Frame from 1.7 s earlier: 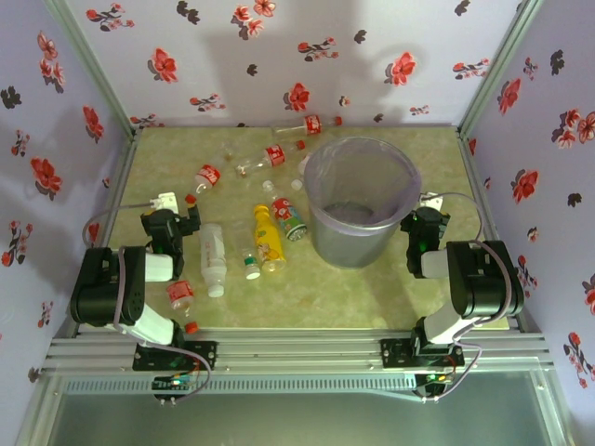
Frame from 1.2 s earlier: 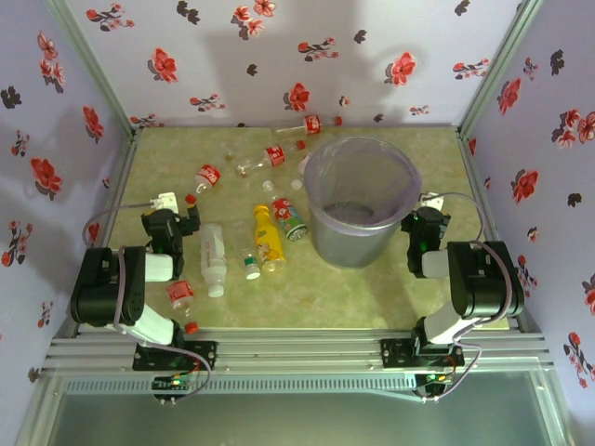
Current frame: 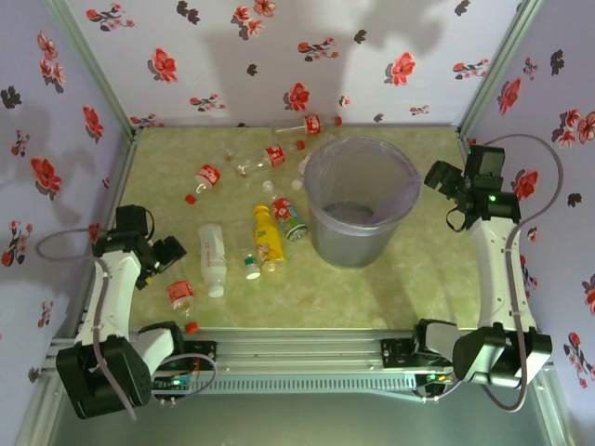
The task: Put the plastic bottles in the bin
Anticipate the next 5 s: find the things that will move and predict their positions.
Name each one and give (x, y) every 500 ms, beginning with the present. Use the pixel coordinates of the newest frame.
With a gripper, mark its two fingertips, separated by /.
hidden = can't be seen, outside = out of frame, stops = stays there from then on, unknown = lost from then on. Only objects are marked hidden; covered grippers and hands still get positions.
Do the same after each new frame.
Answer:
clear cola bottle with red label: (180, 292) (181, 285) (181, 278) (179, 256) (191, 209) (225, 177) (245, 166) (280, 142) (339, 151) (363, 178) (358, 198)
robot's left gripper: (151, 276)/(177, 255) (160, 268)/(179, 251) (167, 260)/(180, 247) (156, 226)/(170, 215) (168, 170)/(181, 161) (214, 135)/(223, 125) (238, 129)/(244, 119) (229, 131)/(243, 111) (194, 173)/(216, 157) (186, 224)/(213, 210) (186, 240)/(212, 229)
robot's right gripper: (439, 175)/(472, 193) (438, 175)/(472, 194) (440, 177)/(475, 195) (437, 157)/(474, 172) (355, 145)/(388, 145) (251, 179)/(277, 167) (237, 176)/(256, 169) (249, 163)/(265, 158) (340, 151)/(357, 145) (361, 190)/(377, 183) (353, 199)/(377, 189)

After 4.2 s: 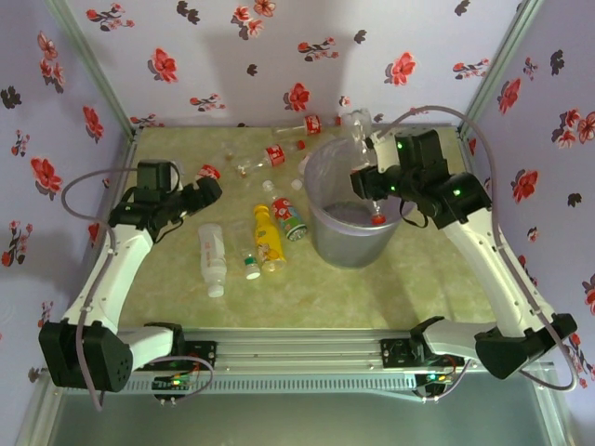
clear cola bottle with red label: (366, 165) (361, 186) (356, 206) (354, 215) stops
frosted white bottle: (213, 258) (213, 258) (213, 258) (213, 259) (213, 259) (210, 243) (220, 203) (247, 166) (259, 163) (292, 155) (325, 147)
robot's left gripper: (192, 204)/(216, 189) (186, 233)/(212, 220) (187, 246)/(214, 235) (190, 250)/(218, 240) (201, 249)/(219, 242) (198, 238)/(216, 231) (201, 179)/(216, 169) (244, 154)/(255, 144) (252, 151)/(263, 142) (256, 152)/(266, 143) (240, 148)/(257, 134)
robot's right gripper: (356, 176)/(372, 170) (357, 197)/(376, 190) (352, 199)/(379, 188) (360, 179)/(391, 172) (363, 185)/(394, 179) (363, 189)/(395, 183) (308, 181)/(336, 168) (252, 195)/(276, 179) (250, 182)/(275, 170) (250, 182)/(271, 173) (265, 179)/(285, 168)

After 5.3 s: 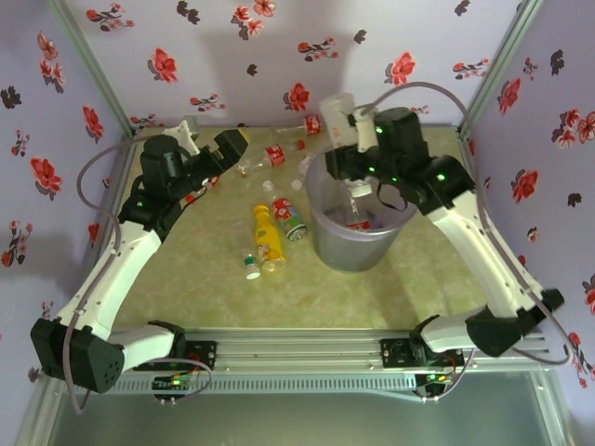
frosted white bottle: (345, 142) (352, 161) (360, 179) (366, 205) (369, 228) stops
clear cola bottle with red label: (210, 172) (210, 172) (210, 172) (210, 172) (210, 172) (210, 172) (211, 172) (213, 173) (214, 174) (224, 168) (233, 164)
robot's left gripper: (227, 152)/(246, 136) (224, 168)/(246, 153) (227, 181)/(250, 166) (226, 183)/(248, 168) (212, 176)/(237, 162) (198, 157)/(226, 150) (202, 167)/(227, 163) (202, 169)/(220, 167) (202, 172)/(216, 169) (194, 148)/(206, 140) (231, 150)/(239, 143)
robot's right gripper: (329, 157)/(353, 149) (359, 180)/(382, 174) (355, 197)/(377, 190) (351, 198)/(378, 190) (350, 182)/(385, 173) (358, 186)/(395, 179) (366, 195)/(403, 189) (372, 199)/(410, 193) (372, 199)/(410, 193) (354, 178)/(388, 173) (279, 182)/(307, 169)

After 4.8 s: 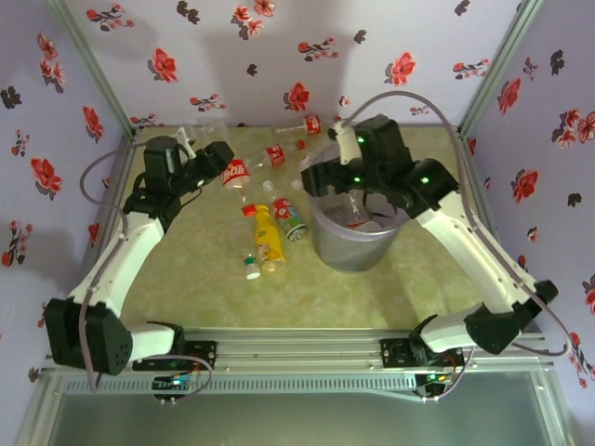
clear cola bottle with red label: (354, 215) (354, 215) (354, 215) (354, 215) (354, 215) (354, 215) (354, 215) (354, 215) (355, 217) (357, 222) (359, 227)
frosted white bottle: (369, 228) (369, 228) (369, 228) (369, 228) (369, 228) (369, 228) (369, 228) (369, 228) (370, 231) (373, 236) (375, 242)
clear cola bottle with red label: (230, 164) (239, 163) (248, 161) (278, 148) (345, 151) (371, 171) (365, 185) (364, 189) (366, 192) (366, 199) (366, 205)
grey bin with plastic liner: (362, 204) (362, 204) (362, 204) (362, 204) (362, 204) (362, 204) (362, 204) (362, 204) (364, 207) (367, 211) (370, 215)
robot's left gripper: (223, 157)/(232, 149) (239, 152)/(246, 144) (247, 151)/(253, 143) (231, 149)/(244, 133) (215, 186)/(232, 170) (214, 220)/(236, 208) (219, 233)/(241, 223) stops
robot's right gripper: (306, 176)/(337, 164) (253, 187)/(279, 174) (243, 188)/(263, 180) (256, 179)/(273, 172) (352, 172)/(372, 166) (362, 195)/(382, 188) (357, 212)/(381, 204) (354, 211)/(382, 201) (350, 184)/(376, 176) (348, 192)/(364, 183) (343, 213)/(370, 193)

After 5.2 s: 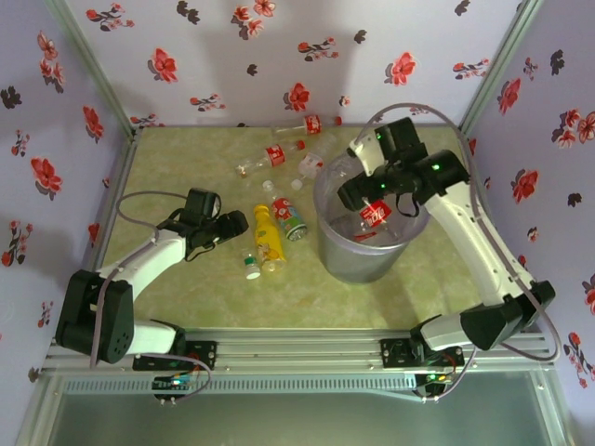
clear cola bottle with red label: (365, 202) (372, 211) (377, 218) stops
clear bottle with green neck label: (246, 249) (246, 249) (246, 249) (244, 246) (237, 239) (243, 202) (255, 179) (262, 173) (266, 165) (284, 163) (312, 181)
robot's left gripper: (222, 234)/(243, 224) (222, 234)/(243, 224) (224, 236)/(244, 226) (227, 242)/(251, 234) (227, 236)/(244, 231) (228, 189)/(244, 182) (251, 172)/(260, 162) (253, 166)/(260, 155) (250, 168)/(263, 150) (245, 167)/(260, 148) (240, 208)/(263, 191)
robot's right gripper: (346, 194)/(374, 175) (357, 212)/(373, 204) (356, 196)/(381, 186) (363, 195)/(394, 186) (363, 200)/(394, 191) (322, 192)/(351, 180) (261, 203)/(287, 188) (257, 195)/(276, 186) (260, 191)/(272, 185) (310, 162)/(322, 157) (360, 203)/(374, 199)

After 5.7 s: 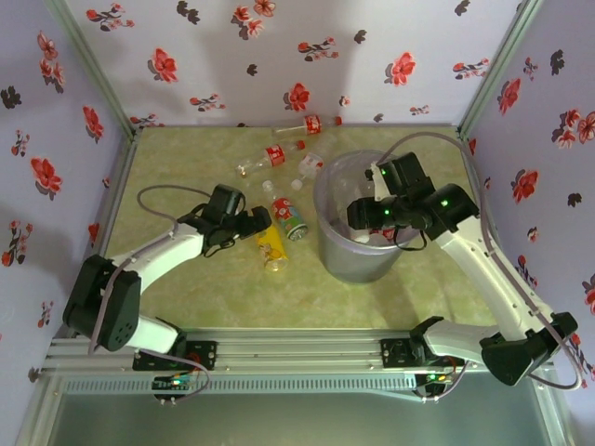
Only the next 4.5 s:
clear bottle with green neck label: (352, 206) (346, 218) (340, 228) stops
yellow bottle: (270, 240) (271, 239) (271, 236) (264, 221) (257, 206) (256, 191) (261, 177) (263, 168) (262, 164) (264, 161)
robot's left gripper: (238, 232)/(266, 220) (241, 238)/(269, 226) (251, 236)/(275, 227) (252, 232)/(271, 225) (241, 207)/(258, 200) (244, 174)/(258, 165) (253, 163)/(262, 155) (253, 163)/(262, 154) (252, 159)/(261, 149) (254, 157)/(263, 146)
robot's right gripper: (352, 216)/(370, 215) (357, 207)/(374, 206) (366, 189)/(388, 188) (367, 194)/(390, 192) (366, 190)/(388, 188) (283, 194)/(306, 183) (257, 196)/(285, 184) (256, 188)/(277, 183) (257, 182)/(276, 179) (260, 179)/(277, 176)

